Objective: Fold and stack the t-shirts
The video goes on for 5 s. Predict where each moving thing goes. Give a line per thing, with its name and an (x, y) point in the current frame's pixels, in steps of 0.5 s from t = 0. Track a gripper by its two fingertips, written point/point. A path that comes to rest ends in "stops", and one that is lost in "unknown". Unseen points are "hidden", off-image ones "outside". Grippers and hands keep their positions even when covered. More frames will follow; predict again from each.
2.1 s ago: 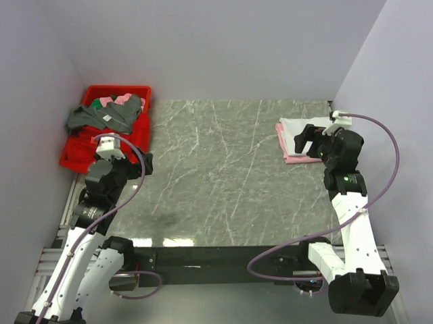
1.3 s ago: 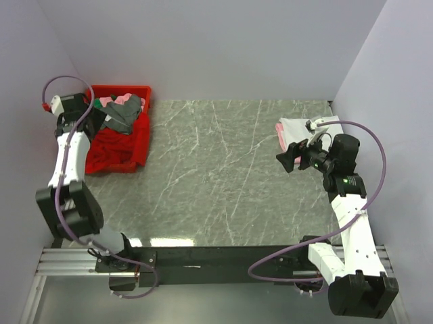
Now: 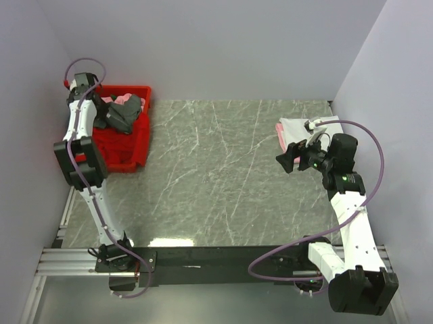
dark grey t-shirt: (112, 114) (134, 85) (173, 118) (202, 156) (201, 183) (200, 183) (200, 183) (200, 183) (200, 183) (204, 177) (217, 162)
robot's left gripper: (105, 114)/(105, 114) (125, 52)/(125, 52) (171, 65)/(171, 65) (205, 117)/(206, 117) (168, 153)/(187, 158) (157, 158)/(179, 166) (194, 157)/(208, 158) (203, 163)/(203, 163) (181, 166)/(181, 166) (177, 183)/(177, 183) (174, 176)/(180, 176)
robot's right gripper: (277, 156)/(294, 148) (278, 156)/(295, 148) (280, 155)/(297, 148) (283, 155)/(300, 148) (276, 162)/(290, 153) (243, 194)/(247, 177) (228, 179)/(233, 172) (224, 178)/(229, 173) (216, 167)/(222, 164) (217, 165)/(217, 165) (240, 103)/(240, 103)

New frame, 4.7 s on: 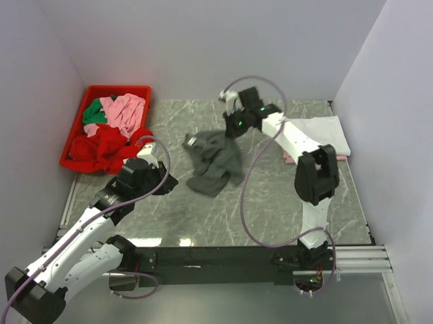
dark grey t-shirt: (214, 161) (219, 163) (217, 171) (211, 183) (210, 183) (212, 171) (213, 155) (210, 159) (208, 162) (211, 156) (212, 147)
robot's left gripper: (174, 181)/(177, 181) (175, 175)/(182, 175) (176, 178)/(188, 176) (185, 204)/(196, 198) (189, 202)/(190, 201) (178, 196)/(178, 196) (160, 189)/(160, 189) (170, 199)/(170, 199) (173, 202)/(173, 202) (173, 202)/(173, 202) (159, 150)/(159, 150)
robot's right gripper: (227, 136)/(227, 136) (236, 111)/(236, 111) (228, 154)/(236, 144) (242, 187)/(247, 179) (242, 188)/(248, 180) (245, 188)/(245, 188) (265, 107)/(272, 102) (255, 144)/(263, 134) (227, 124)/(239, 124) (234, 120)/(234, 120) (240, 85)/(240, 85)

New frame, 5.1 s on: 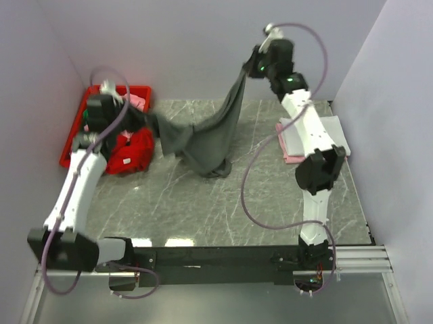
dark grey t-shirt: (205, 135) (215, 163) (225, 189) (229, 196) (233, 202) (233, 202) (225, 199) (219, 196) (215, 193) stops
robot's left gripper: (155, 117)/(155, 117) (148, 114)/(148, 114) (169, 214)/(173, 212) (162, 182)/(176, 178) (183, 140)/(192, 138) (193, 147)/(195, 147) (173, 146)/(173, 146) (164, 136)/(172, 135) (159, 133)/(168, 131) (151, 156)/(161, 155) (149, 156)/(159, 155)
robot's right gripper: (244, 66)/(244, 66) (298, 81)/(298, 81) (289, 220)/(294, 211) (285, 192)/(294, 180) (286, 168)/(293, 164) (285, 168)/(292, 165) (285, 170)/(291, 167) (278, 162)/(284, 158) (267, 154)/(274, 151) (268, 150)/(272, 149) (270, 151)/(270, 151)

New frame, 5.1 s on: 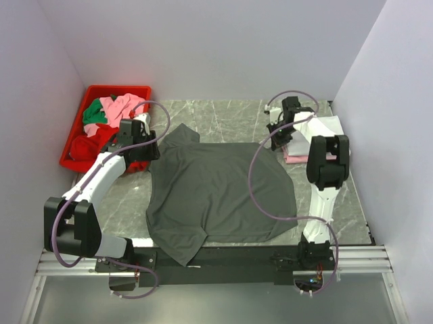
robot's left gripper: (149, 156)/(159, 155) (149, 156)/(159, 155) (149, 156)/(159, 155) (149, 156)/(159, 155) (149, 156)/(159, 155) (150, 156)/(160, 155) (158, 140)/(167, 139) (170, 128)/(179, 128) (179, 134)/(179, 134) (191, 139)/(192, 139) (186, 144)/(197, 149)
robot's right gripper: (272, 149)/(272, 149) (279, 135)/(283, 133) (274, 135)/(280, 132) (278, 141)/(282, 138) (279, 140)/(284, 138) (280, 142)/(280, 142) (279, 133)/(279, 133) (275, 137)/(275, 137) (275, 135)/(275, 135) (274, 139)/(274, 139) (274, 139)/(274, 139)

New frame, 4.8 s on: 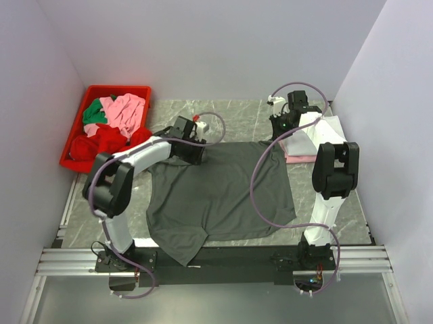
dark grey t-shirt: (217, 193) (217, 193) (217, 193) (217, 193) (217, 193) (217, 178) (211, 131) (249, 132) (300, 169) (298, 172) (276, 170)
robot's left gripper: (192, 159)/(200, 162) (193, 147)/(201, 152) (201, 152)/(206, 156) (203, 156)/(205, 158) (204, 155)/(204, 155) (182, 118)/(182, 118) (115, 74)/(115, 74) outside (137, 106)/(138, 106) (193, 154)/(198, 160) (205, 187)/(215, 195)
robot's right gripper: (274, 139)/(274, 139) (273, 139)/(273, 139) (273, 139)/(273, 139) (273, 139)/(273, 139) (273, 140)/(273, 140) (278, 124)/(278, 124) (313, 71)/(313, 71) (394, 66)/(394, 66) (330, 102)/(330, 102) (299, 95)/(299, 95) (279, 82)/(279, 82)

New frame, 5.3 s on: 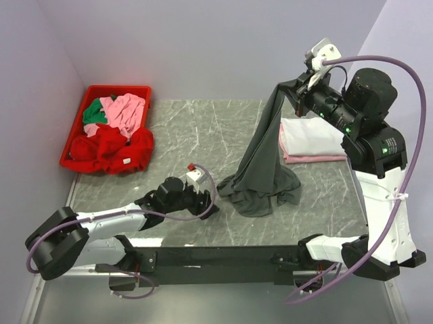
dark grey t-shirt: (264, 169) (264, 170) (257, 163) (234, 141) (237, 150) (243, 206) (241, 203) (240, 201) (243, 202) (248, 205) (248, 205)
robot's left gripper: (207, 199)/(218, 208) (213, 194)/(225, 202) (221, 190)/(221, 190) (155, 113)/(155, 113) (100, 98)/(100, 98) (198, 133)/(198, 133) (190, 134)/(209, 138) (178, 155)/(196, 155) (188, 168)/(188, 168) (217, 191)/(227, 195) (194, 172)/(213, 175)
robot's right gripper: (279, 84)/(279, 84) (277, 88)/(277, 88) (277, 89)/(277, 89) (312, 68)/(312, 68) (395, 87)/(395, 87) (297, 129)/(297, 129) (281, 143)/(281, 143) stops

